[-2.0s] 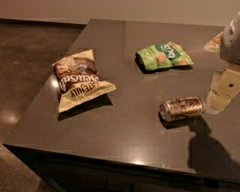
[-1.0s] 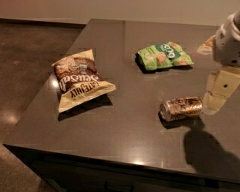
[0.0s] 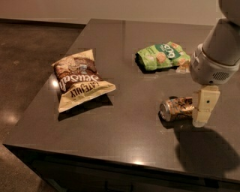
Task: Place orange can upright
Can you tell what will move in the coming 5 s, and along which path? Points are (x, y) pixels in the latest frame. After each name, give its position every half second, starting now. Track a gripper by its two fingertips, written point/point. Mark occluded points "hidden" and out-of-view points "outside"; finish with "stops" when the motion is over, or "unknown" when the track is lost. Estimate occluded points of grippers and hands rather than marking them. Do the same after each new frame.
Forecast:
orange soda can: (182, 109) (182, 109) (182, 109) (182, 109) (181, 107) (181, 103) (183, 95) (183, 85) (182, 79) (181, 74) (182, 72)
robot gripper: (198, 125)/(177, 71) (199, 129)/(172, 76) (200, 131)/(169, 80) (200, 130)/(168, 82) (193, 122)/(171, 90) (187, 113)/(175, 94) (189, 107)/(176, 88) (189, 96)/(176, 77) (189, 89)/(176, 70) (189, 83)/(174, 64) (190, 81)/(175, 62)

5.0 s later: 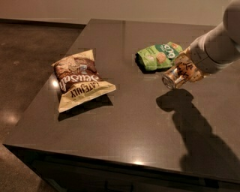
orange soda can: (182, 72) (185, 68) (187, 63) (189, 61) (190, 60) (193, 61) (195, 62) (194, 63) (193, 68) (191, 73) (189, 79)
robot gripper: (190, 81)/(175, 62) (193, 75)/(177, 58) (194, 69)/(179, 54) (195, 66)/(181, 53) (195, 64)/(181, 53) (197, 62)/(184, 54) (198, 61)/(185, 56) (197, 61)/(183, 58) (195, 64)/(182, 64) (193, 68)/(180, 70) (192, 72)/(179, 76)

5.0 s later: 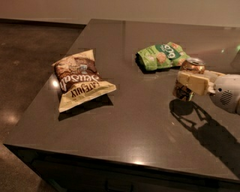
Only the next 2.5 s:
orange soda can: (189, 79) (186, 82) (183, 86) (181, 88) (180, 89) (179, 92)
robot gripper: (192, 72)/(179, 76) (190, 74)/(175, 80) (188, 76)/(173, 84) (187, 78)/(170, 87) (187, 79)/(170, 90) (200, 79)/(163, 100)

